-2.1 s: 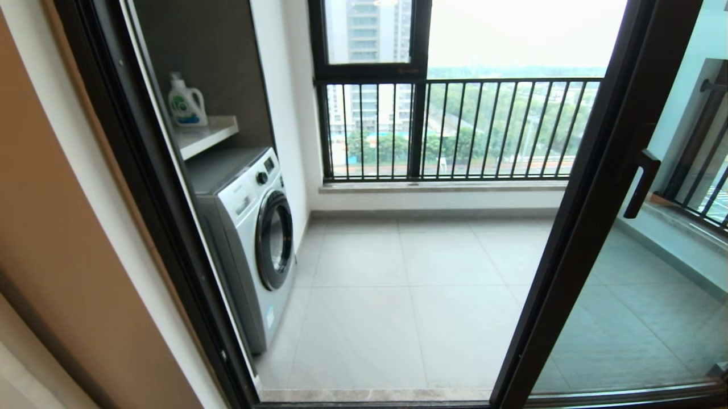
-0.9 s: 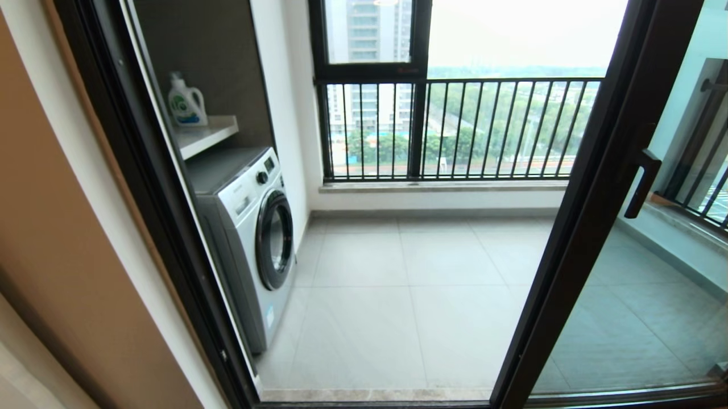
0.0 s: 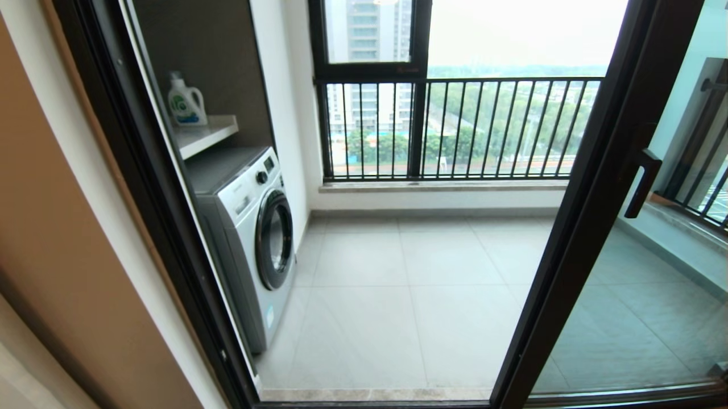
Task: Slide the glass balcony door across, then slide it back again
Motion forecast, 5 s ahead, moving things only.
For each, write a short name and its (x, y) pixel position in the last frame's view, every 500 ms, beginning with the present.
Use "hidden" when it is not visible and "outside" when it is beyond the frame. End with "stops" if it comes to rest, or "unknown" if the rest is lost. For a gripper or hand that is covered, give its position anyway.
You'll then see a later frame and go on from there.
black-framed sliding glass door: (639, 222) (639, 222) (639, 222) (639, 222) (639, 222) (639, 222) (638, 222) (637, 222) (633, 220) (625, 219) (621, 218)
robot's right gripper: outside outside outside outside (694, 176) (665, 172) (646, 169) (633, 167) (628, 167) (619, 165) (600, 171)

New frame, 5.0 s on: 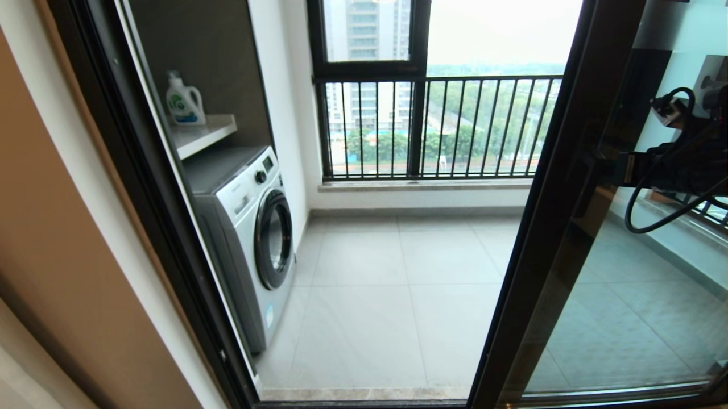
black-framed sliding glass door: (621, 218) (617, 218) (612, 216) (605, 215) (598, 214) (593, 213) (586, 211) (578, 209) (570, 207) (562, 205) (553, 203)
robot's right gripper: (600, 171) (591, 170) (571, 173) (555, 173) (534, 169) (513, 172) (498, 174) (478, 174) (454, 175) (432, 175) (411, 172)

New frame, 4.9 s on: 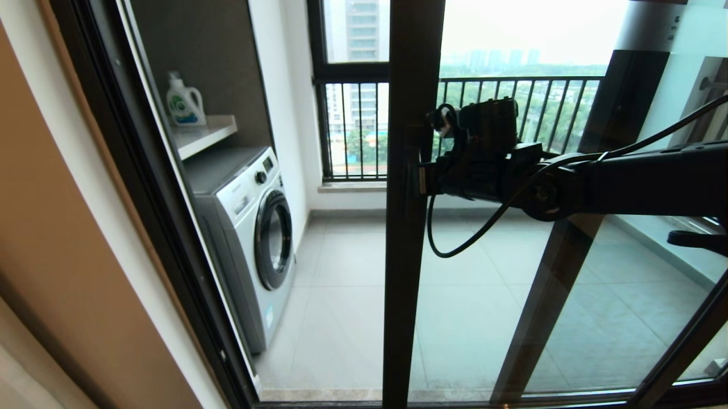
black-framed sliding glass door: (554, 203) (544, 201) (533, 199) (522, 197) (515, 196) stops
robot's right gripper: (414, 172) (389, 176) (362, 178) (338, 190) (338, 192) (443, 181) outside outside stops

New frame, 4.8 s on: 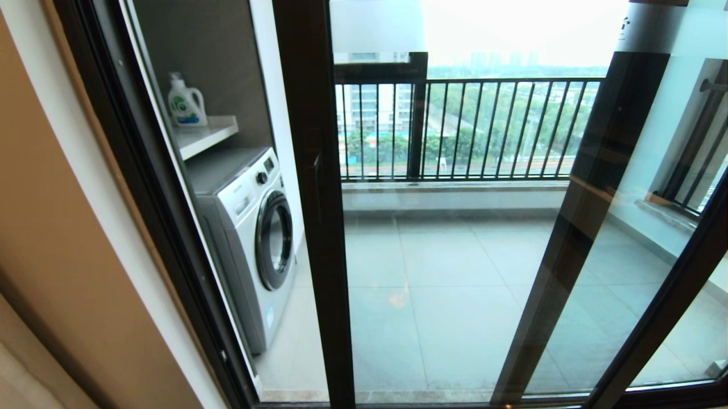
robot's left gripper: outside outside outside (165, 196) (261, 182) (297, 181) (322, 176) (340, 175) (336, 177) (333, 176) (320, 175)

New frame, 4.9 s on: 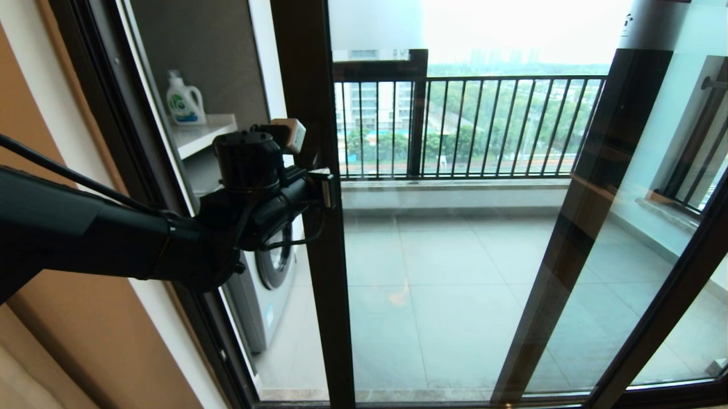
black-framed sliding glass door: (512, 195) (511, 195) (508, 195) (502, 194) (491, 192) (480, 190) (471, 189) (460, 187) (445, 186) (427, 185) (408, 184)
robot's left gripper: (322, 175) (314, 175) (303, 174) (291, 174) (282, 173) (267, 171) (251, 173) (238, 174) (217, 173) (187, 173) (171, 177)

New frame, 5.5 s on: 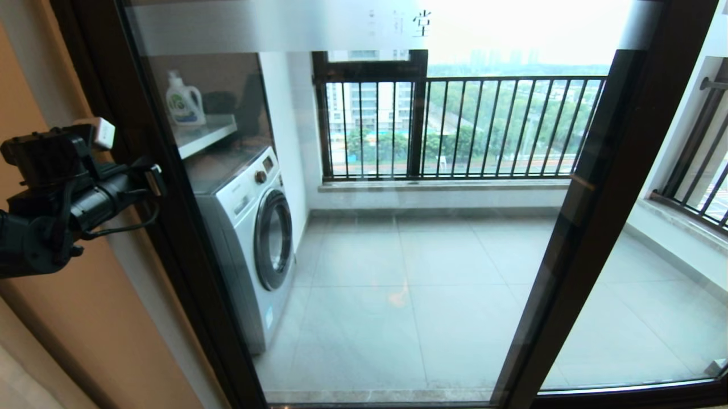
robot's left gripper: (149, 172) (120, 180) (76, 178) (58, 178) (82, 206) (106, 222) (125, 217) (139, 215) (156, 217) (164, 212) (178, 205)

